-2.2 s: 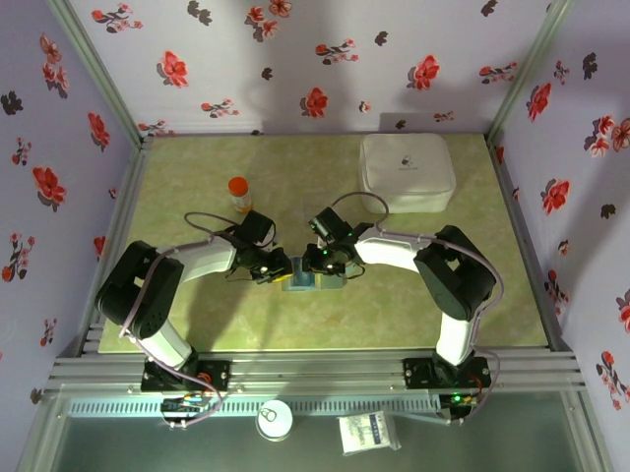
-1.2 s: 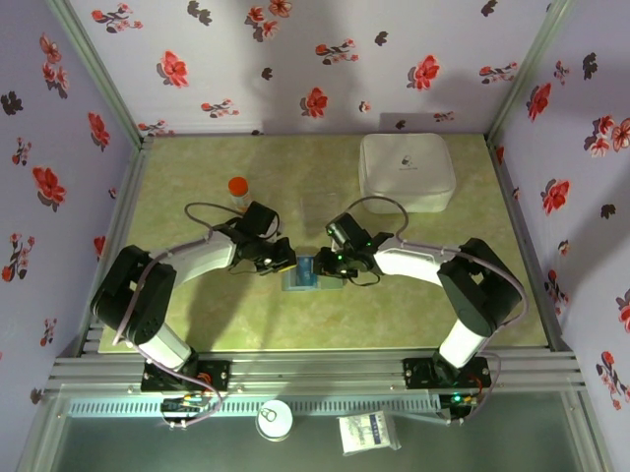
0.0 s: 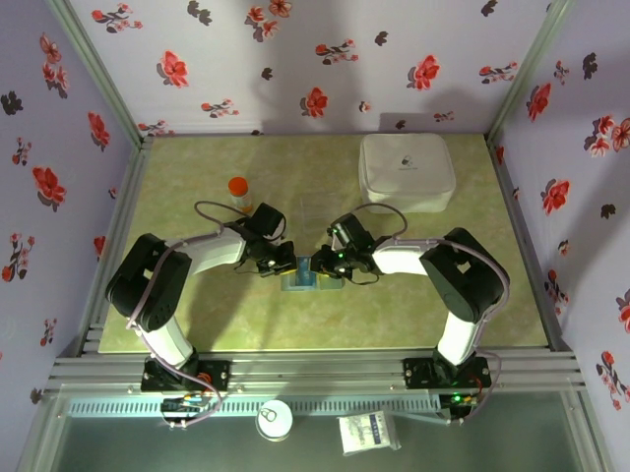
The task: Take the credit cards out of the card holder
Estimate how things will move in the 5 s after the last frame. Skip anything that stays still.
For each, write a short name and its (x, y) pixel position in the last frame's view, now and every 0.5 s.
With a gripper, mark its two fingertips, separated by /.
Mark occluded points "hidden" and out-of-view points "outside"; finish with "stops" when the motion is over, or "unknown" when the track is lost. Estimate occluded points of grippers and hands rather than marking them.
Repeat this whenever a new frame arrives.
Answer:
blue credit card: (305, 271) (305, 271) (307, 271) (316, 268) (324, 264) (332, 250) (332, 227) (324, 212) (321, 209) (323, 217) (326, 227)
robot's left gripper: (295, 269)/(295, 269) (295, 269)/(295, 269) (295, 269)/(295, 269) (295, 269)/(295, 269) (295, 266)/(295, 266) (292, 266)/(292, 266) (280, 270)/(280, 270) (272, 274)/(272, 274) (268, 273)/(269, 272) stops
robot's right gripper: (312, 268)/(317, 270) (312, 268)/(315, 269) (315, 267)/(316, 267) (325, 265)/(326, 265) (330, 263)/(331, 263) (337, 245)/(338, 245) (334, 224)/(334, 224) (323, 208)/(323, 208) (319, 204)/(319, 204) (322, 210)/(322, 210) (324, 224)/(324, 224)

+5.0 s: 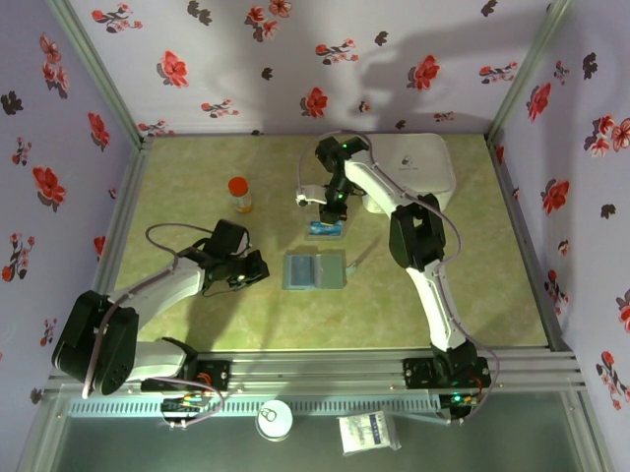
robot's left gripper: (266, 275)/(267, 274) (268, 274)/(268, 274) (272, 268)/(272, 267) (281, 266)/(282, 266) (286, 271)/(286, 271) stops
robot's right gripper: (324, 224)/(324, 224) (323, 227)/(323, 223) (324, 215)/(325, 209) (324, 229)/(330, 226) (309, 253)/(315, 254) (304, 257)/(314, 260) (301, 262)/(308, 264) (301, 264)/(308, 266) (303, 267)/(310, 268) (308, 270)/(314, 271) (313, 272)/(317, 273)

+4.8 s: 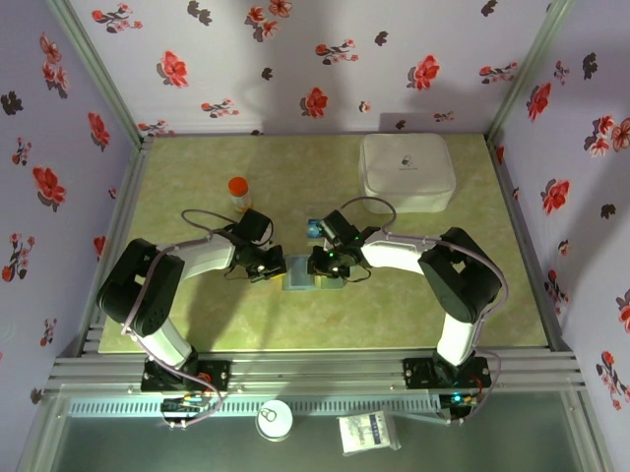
robot's left gripper: (284, 273)/(284, 273) (284, 273)/(284, 273) (284, 273)/(284, 273) (284, 273)/(284, 273) (284, 273)/(284, 273) (285, 260)/(288, 258) (291, 267)/(300, 263) (297, 270)/(302, 268) (301, 264)/(306, 262) (319, 258)/(325, 255) (328, 260)/(337, 258)
robot's right gripper: (311, 272)/(316, 273) (316, 273)/(318, 274) (306, 266)/(309, 267) (306, 269)/(311, 270) (310, 272)/(315, 273) (310, 272)/(315, 273) (311, 272)/(316, 273) (311, 272)/(316, 274) (316, 269)/(322, 270) (336, 264)/(341, 265) (345, 263)/(351, 264)

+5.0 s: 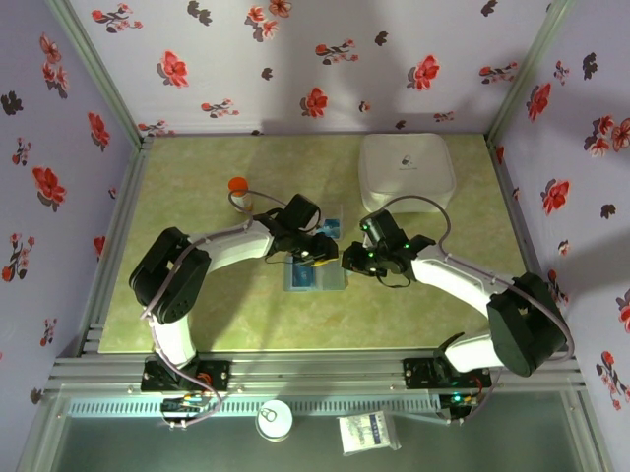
robot's left gripper: (328, 260)/(337, 258) (311, 262)/(319, 259) (296, 265)/(299, 264) (296, 266)/(296, 266) stops
robot's right gripper: (345, 263)/(351, 264) (330, 267)/(337, 269) (312, 268)/(319, 270) (310, 268)/(315, 270) (308, 268)/(312, 269) (307, 268)/(313, 269) (310, 268)/(317, 269) (309, 265)/(315, 267) (306, 265)/(311, 266) (310, 270)/(315, 271) (314, 268)/(319, 269)

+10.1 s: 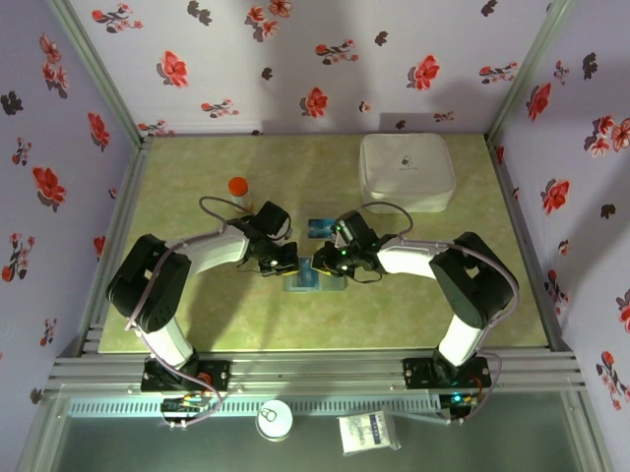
blue credit card: (308, 272) (308, 272) (308, 272) (316, 269) (324, 265) (330, 258) (334, 237) (336, 227) (326, 216) (323, 215) (324, 221)
robot's left gripper: (297, 270)/(297, 270) (297, 271)/(297, 271) (297, 273)/(297, 273) (297, 273)/(297, 273) (297, 271)/(297, 271) (299, 252)/(299, 252) (299, 242)/(299, 242) (299, 235)/(299, 235) (279, 239)/(283, 237) (276, 240)/(279, 238) (275, 240)/(278, 239)
robot's right gripper: (314, 266)/(319, 268) (316, 268)/(320, 270) (312, 268)/(316, 269) (317, 268)/(318, 269) (330, 265)/(330, 266) (332, 250)/(333, 250) (335, 232)/(335, 232) (338, 225)/(338, 225) (325, 215)/(325, 214) (321, 214)/(321, 214) (323, 221)/(323, 218)

